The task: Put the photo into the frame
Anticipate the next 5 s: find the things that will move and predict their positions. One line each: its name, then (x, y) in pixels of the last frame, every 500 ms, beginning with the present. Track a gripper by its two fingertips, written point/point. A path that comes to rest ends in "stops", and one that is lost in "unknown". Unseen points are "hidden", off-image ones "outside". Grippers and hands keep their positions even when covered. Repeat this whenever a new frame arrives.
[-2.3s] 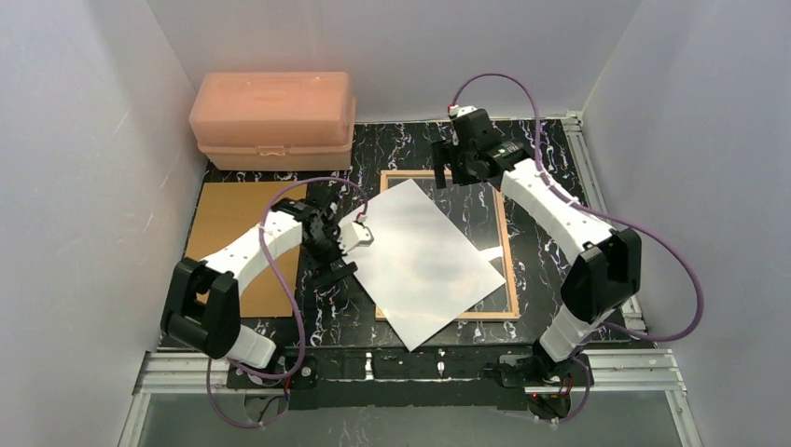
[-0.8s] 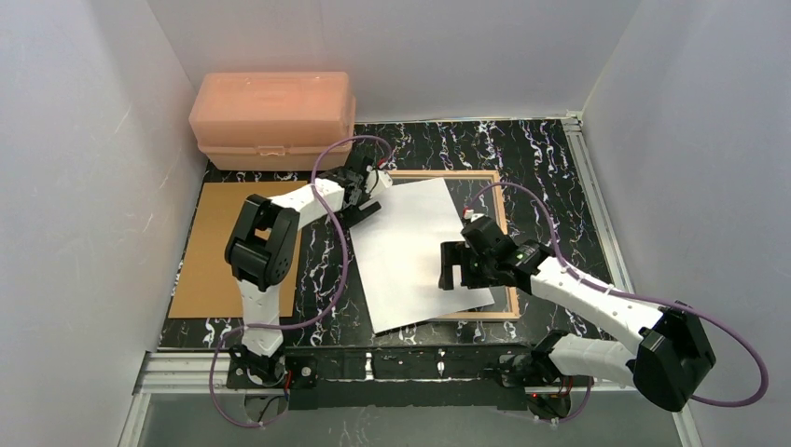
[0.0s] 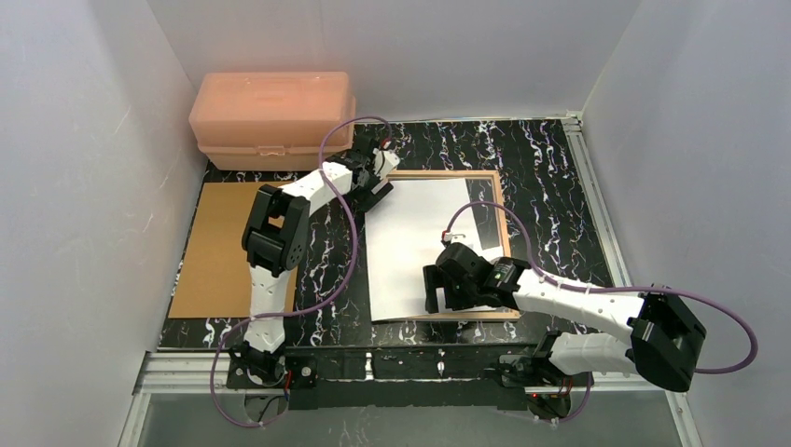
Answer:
white photo sheet: (424, 246) (429, 247) (429, 247) (429, 247) (435, 245) (438, 244) (444, 243) stops
robot's left gripper: (346, 184)/(366, 204) (342, 185)/(366, 200) (279, 159)/(312, 167) (255, 177)/(288, 181) (254, 178)/(287, 182) (252, 179)/(285, 183) (254, 183)/(286, 186) stops
robot's right gripper: (427, 306)/(461, 302) (416, 292)/(450, 285) (373, 253)/(385, 245) (349, 237)/(354, 233) (369, 225)/(372, 222) (374, 217)/(377, 215) (378, 213)/(381, 211) (384, 209)/(392, 204) (385, 243)/(385, 243) (382, 257)/(382, 257) (388, 255)/(388, 255)

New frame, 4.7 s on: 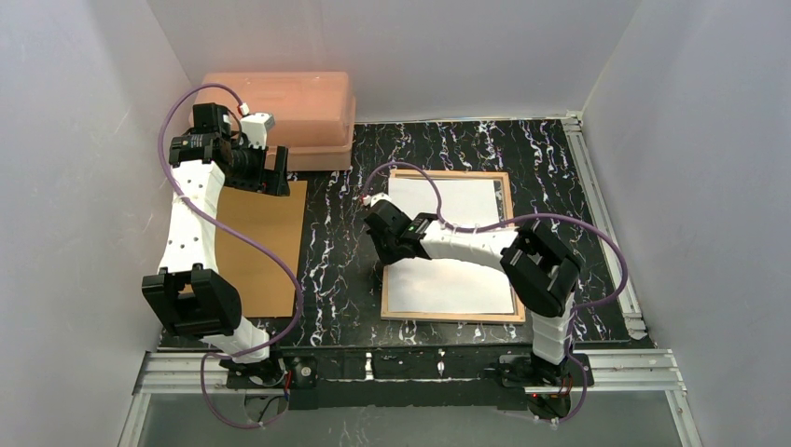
brown backing board: (242, 247) (242, 247) (242, 247) (242, 247) (242, 247) (242, 247) (242, 247) (249, 247) (268, 247) (276, 247) (277, 247)
robot's left gripper: (256, 187)/(288, 191) (256, 187)/(288, 191) (255, 187)/(287, 191) (250, 189)/(283, 193) (187, 240)/(219, 246) (172, 245)/(181, 248) (176, 245)/(181, 247) (184, 249)/(188, 251) (208, 255)/(212, 257) (211, 258)/(215, 258) (205, 248)/(209, 248)
robot's right gripper: (385, 256)/(385, 256) (388, 253)/(388, 253) (405, 249)/(405, 249) (381, 225)/(387, 223) (310, 258)/(327, 249) (323, 269)/(336, 262) (329, 267)/(340, 261) (332, 266)/(342, 261) (327, 263)/(353, 254) (313, 252)/(341, 246) (314, 243)/(343, 240)

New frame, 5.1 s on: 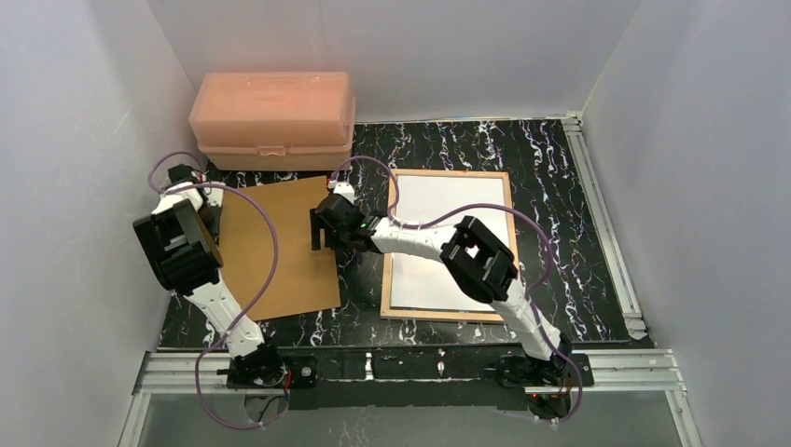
brown backing board: (277, 247) (285, 252) (291, 253) (295, 250) (304, 251) (315, 247) (340, 248) (345, 252) stops
robot's left gripper: (208, 247)/(212, 247) (226, 248)/(229, 248) (234, 249)/(236, 249) (257, 246)/(259, 246) (277, 246)/(279, 246) (288, 244)/(290, 245) (315, 247)/(316, 247) (326, 250)/(327, 251) (267, 231)/(278, 235) (275, 266)/(282, 268) (277, 266)/(283, 268)
robot's right gripper: (313, 243)/(341, 240) (316, 253)/(344, 252) (320, 256)/(347, 260) (327, 238)/(351, 249) (338, 238)/(360, 251) (350, 230)/(369, 244) (379, 229)/(397, 244) (395, 224)/(412, 238) (406, 226)/(426, 235) (401, 238)/(418, 245) (396, 244)/(410, 250)

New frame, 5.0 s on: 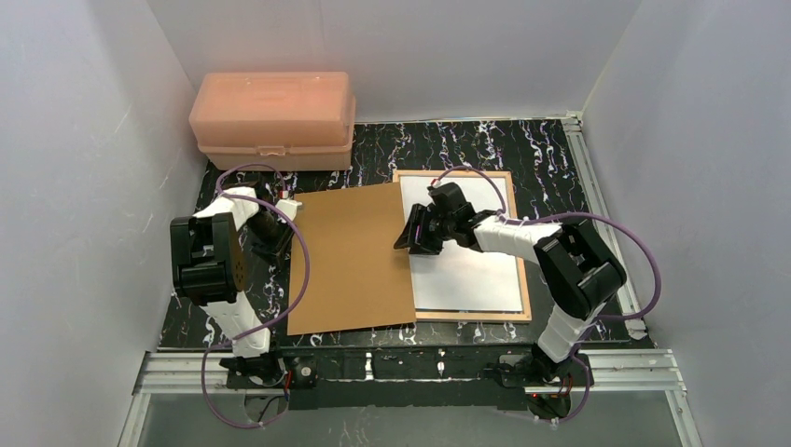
brown backing board: (350, 256) (348, 256) (346, 255) (346, 253) (345, 244) (350, 235) (352, 223) (321, 205) (298, 185) (309, 169) (313, 166)
robot's left gripper: (277, 266)/(283, 268) (283, 265)/(289, 267) (290, 264)/(295, 265) (291, 264)/(295, 265) (287, 264)/(291, 265) (302, 265)/(304, 266) (291, 217)/(308, 219) (274, 152)/(305, 161) (276, 159)/(305, 177) (285, 152)/(307, 163) (296, 161)/(301, 164)
robot's right gripper: (395, 245)/(409, 251) (393, 249)/(407, 255) (389, 246)/(402, 253) (389, 244)/(402, 252) (382, 221)/(391, 229) (365, 234)/(372, 239) (377, 215)/(378, 215) (334, 221)/(334, 220) (327, 207)/(327, 207) (316, 203)/(317, 203) (317, 209)/(318, 209)

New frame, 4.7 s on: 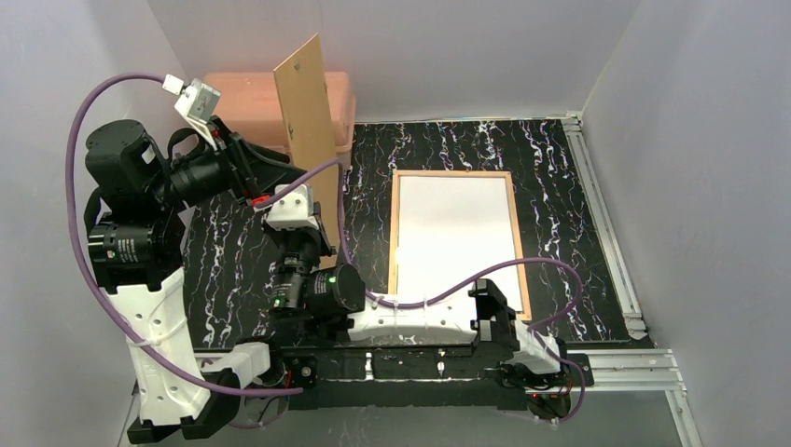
wooden picture frame: (456, 243) (459, 242) (468, 239) stops
brown backing board: (314, 162) (317, 196) (329, 271) (340, 291) (340, 291) (340, 291) (341, 291) (342, 290) (343, 287) (344, 284) (346, 279)
robot's left gripper: (291, 154)/(307, 163) (295, 158)/(299, 160) (299, 153)/(299, 153) (288, 187)/(288, 187) (263, 255)/(270, 253) (265, 276)/(281, 271) (270, 290)/(287, 285) (276, 284)/(291, 277) (277, 276)/(291, 269) (286, 267)/(298, 262) (287, 262)/(298, 257)
robot's right gripper: (316, 204)/(316, 204) (312, 208)/(317, 207) (278, 226)/(310, 212) (339, 181)/(374, 170) (366, 258)/(399, 250) (371, 259)/(402, 255) (367, 263)/(399, 260) (364, 263)/(395, 263) (363, 261)/(393, 264) (370, 260)/(400, 264) (369, 253)/(400, 258)

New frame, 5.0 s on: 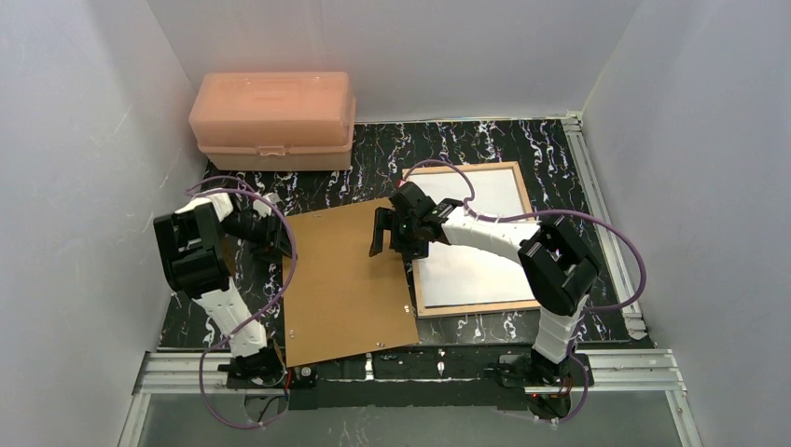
brown backing board: (346, 279) (353, 273) (381, 263) (408, 256) (415, 255) (415, 255) (412, 251) (411, 237) (429, 198) (471, 163) (496, 149)
robot's left gripper: (287, 263)/(298, 257) (305, 242)/(316, 241) (332, 236)/(342, 235) (353, 235)/(363, 235) (356, 239)/(365, 239) (356, 239)/(364, 239) (351, 238)/(359, 238) (353, 240)/(362, 240) (340, 209)/(358, 208) (369, 225)/(387, 226) (395, 224)/(414, 227)
robot's right gripper: (369, 253)/(400, 259) (381, 257)/(412, 264) (414, 234)/(442, 248) (442, 225)/(468, 241) (449, 224)/(475, 239) (454, 239)/(476, 252) (452, 227)/(459, 234) (445, 223)/(445, 223) (469, 167)/(469, 168) (509, 151)/(509, 152) (534, 136)/(534, 137)

